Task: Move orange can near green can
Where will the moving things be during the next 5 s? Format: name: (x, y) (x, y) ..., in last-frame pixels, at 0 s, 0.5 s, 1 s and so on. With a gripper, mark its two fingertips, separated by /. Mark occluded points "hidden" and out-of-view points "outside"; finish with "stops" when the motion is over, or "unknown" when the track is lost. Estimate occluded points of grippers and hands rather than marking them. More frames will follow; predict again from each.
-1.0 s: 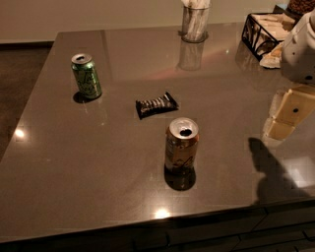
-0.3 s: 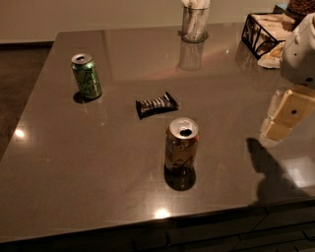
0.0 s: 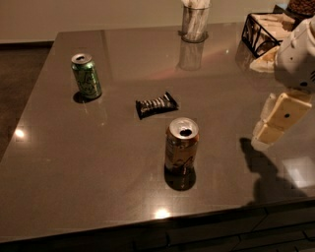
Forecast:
orange soda can: (182, 145) (182, 145) (182, 145) (182, 145) (182, 145) (182, 145) (181, 143) (180, 140) (175, 125) (158, 112) (144, 101)
robot gripper: (251, 66)/(257, 146) (235, 76)/(245, 156) (224, 84)/(232, 164) (207, 91)/(217, 169) (191, 97)/(206, 173) (181, 101)/(197, 176) (173, 107)/(186, 169) (167, 116)/(175, 158) (159, 105)/(164, 136) (144, 93)/(146, 120) (130, 84)/(130, 109)

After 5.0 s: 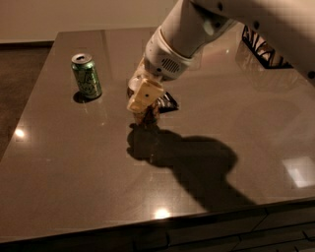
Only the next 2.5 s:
orange soda can: (144, 101) (125, 97) (111, 94) (112, 88) (111, 85) (109, 85)
robot gripper: (130, 84)/(130, 109) (112, 81)/(111, 101) (98, 78)/(94, 97) (99, 72)/(95, 90) (98, 69)/(94, 86) (97, 69)/(92, 87)

